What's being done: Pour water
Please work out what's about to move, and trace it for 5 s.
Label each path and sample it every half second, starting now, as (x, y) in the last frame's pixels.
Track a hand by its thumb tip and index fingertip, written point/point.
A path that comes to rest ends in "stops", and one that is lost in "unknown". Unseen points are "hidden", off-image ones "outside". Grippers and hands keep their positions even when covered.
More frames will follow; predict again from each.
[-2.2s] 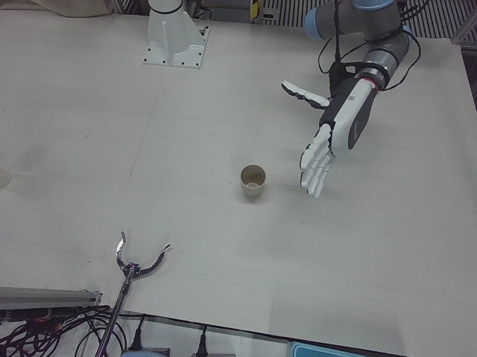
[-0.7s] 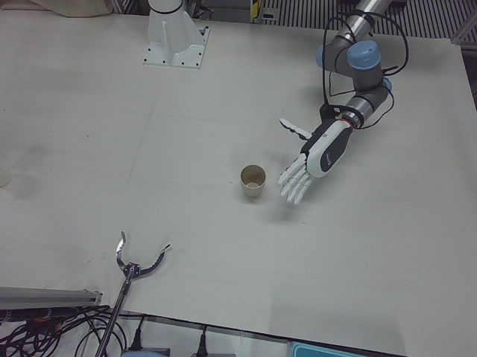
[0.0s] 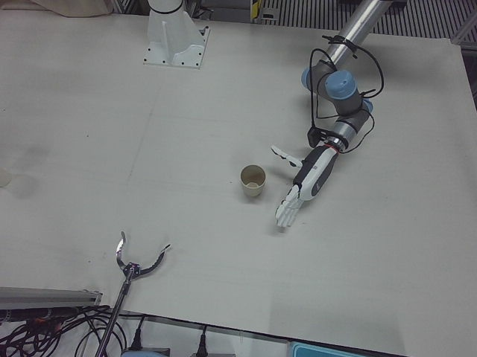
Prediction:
beige cup: (253, 181) (253, 181) (253, 181) (253, 181) (253, 181) (253, 181) (253, 180) (254, 179) (254, 177) (249, 172) (249, 164)
right robot hand: (272, 147)/(277, 217) (267, 147)/(270, 214) (261, 146)/(262, 212) (256, 146)/(255, 210) (254, 149)/(250, 212) (251, 151)/(245, 213) (248, 154)/(242, 211) (247, 156)/(243, 198) (247, 158)/(243, 186) (245, 157)/(238, 181) (240, 150)/(236, 173)

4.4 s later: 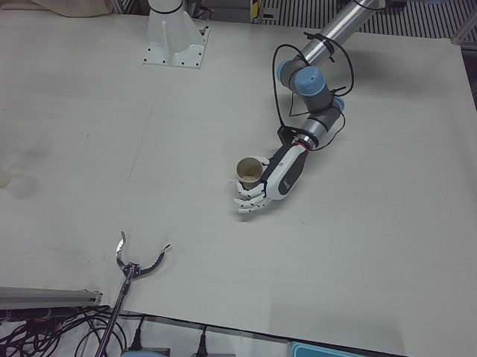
beige cup: (250, 173) (249, 165) (248, 158) (250, 153) (253, 153) (255, 153) (256, 154) stops
left robot hand: outside outside outside outside outside outside outside (5, 154)/(0, 192) (11, 164)/(0, 186) (8, 159)/(0, 182) (6, 155)/(0, 177)
right robot hand: (246, 158)/(238, 182) (241, 151)/(237, 175) (236, 144)/(235, 168) (236, 140)/(237, 164) (239, 141)/(240, 164) (240, 142)/(241, 165) (241, 142)/(242, 165) (242, 143)/(243, 166) stops

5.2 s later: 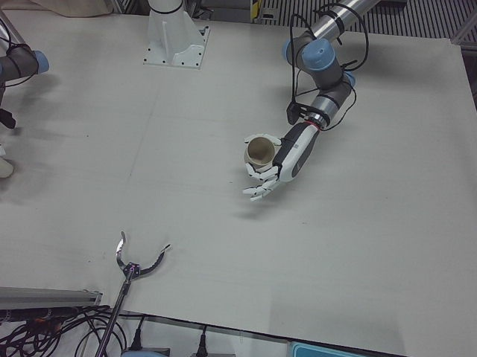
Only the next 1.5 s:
beige cup: (259, 152) (244, 146) (205, 133) (150, 115)
right robot hand: (245, 141)/(247, 164) (229, 134)/(230, 157) (192, 119)/(190, 143) (142, 100)/(135, 125)

